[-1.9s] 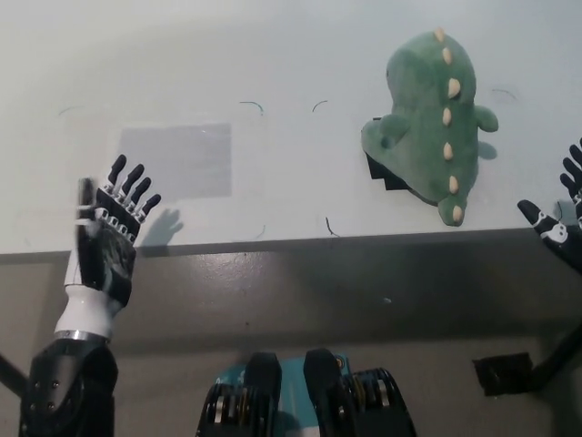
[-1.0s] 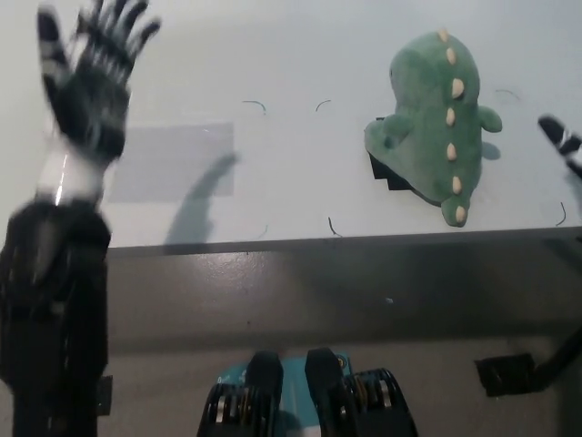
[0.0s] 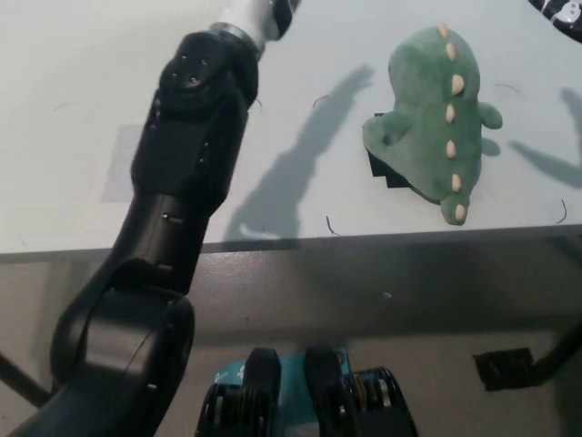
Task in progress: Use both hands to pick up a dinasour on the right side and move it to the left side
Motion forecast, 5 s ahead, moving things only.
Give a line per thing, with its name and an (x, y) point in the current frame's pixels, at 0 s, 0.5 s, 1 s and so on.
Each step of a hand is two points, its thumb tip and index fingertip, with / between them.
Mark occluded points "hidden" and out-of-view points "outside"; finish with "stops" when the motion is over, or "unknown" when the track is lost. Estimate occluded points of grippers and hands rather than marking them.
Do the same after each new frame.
green plush dinosaur: (431, 126) (431, 126) (431, 126) (429, 124) (422, 127) (415, 128) (403, 132) (410, 131) (412, 132) (401, 134) (383, 134)
left robot hand: (275, 0)/(307, 0) (313, 0)/(338, 0) (329, 0)/(342, 32) (322, 40)/(329, 78) (325, 67)/(331, 104) (324, 70)/(330, 106) (368, 77)/(370, 117) (382, 80)/(380, 119) (386, 81)/(384, 120) (373, 82)/(373, 120) (350, 83)/(354, 120)
right robot hand: (514, 0)/(577, 0) (507, 24)/(566, 0) (485, 60)/(539, 11) (466, 75)/(510, 43) (451, 84)/(492, 59) (438, 86)/(481, 66) (409, 85)/(454, 64) (416, 82)/(466, 57) (417, 83)/(470, 56) (405, 88)/(456, 62) (383, 89)/(435, 62)

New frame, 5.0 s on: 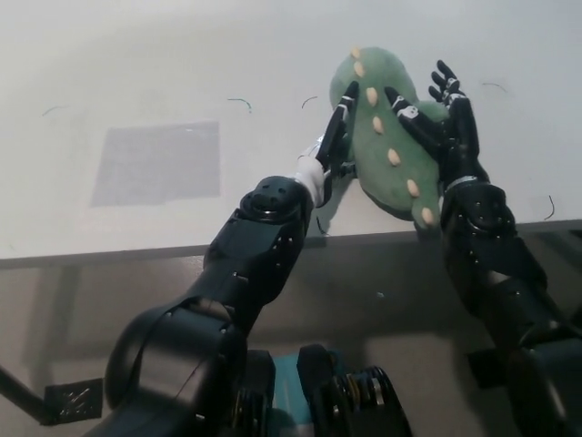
green plush dinosaur: (387, 134) (337, 134) (304, 135) (263, 145) (227, 158) (197, 162) (184, 154) (185, 145) (191, 143) (195, 141) (205, 138)
left robot hand: (354, 83)/(357, 120) (297, 82)/(306, 118) (259, 83)/(273, 119) (214, 100)/(232, 133) (174, 118)/(196, 147) (140, 120)/(165, 148) (119, 107)/(147, 131) (112, 84)/(142, 107) (119, 80)/(145, 106) (122, 78)/(145, 106) (123, 73)/(141, 106)
right robot hand: (387, 88)/(439, 62) (329, 94)/(380, 64) (292, 101)/(342, 66) (247, 116)/(294, 72) (208, 135)/(249, 84) (178, 142)/(213, 86) (158, 156)/(194, 82) (159, 152)/(196, 76) (164, 150)/(204, 73) (169, 149)/(209, 71) (180, 147)/(218, 65)

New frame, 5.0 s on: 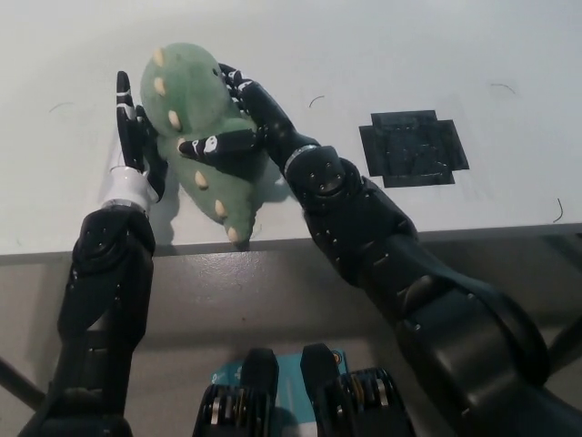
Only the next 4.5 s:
green plush dinosaur: (205, 138) (229, 135) (239, 134) stops
left robot hand: (123, 73)/(141, 106) (103, 50)/(140, 57) (83, 54)/(122, 55) (76, 76)/(116, 66) (94, 108)/(133, 93) (106, 137)/(142, 117) (117, 177)/(150, 153) (133, 229)/(165, 200) (122, 237)/(151, 207) (89, 204)/(120, 171)
right robot hand: (180, 147)/(218, 65) (213, 118)/(248, 40) (242, 104)/(280, 18) (276, 110)/(317, 12) (334, 150)/(381, 56) (419, 169)/(480, 90) (523, 175)/(580, 108) (562, 181)/(580, 122) (574, 191)/(580, 136) (570, 226)/(580, 171)

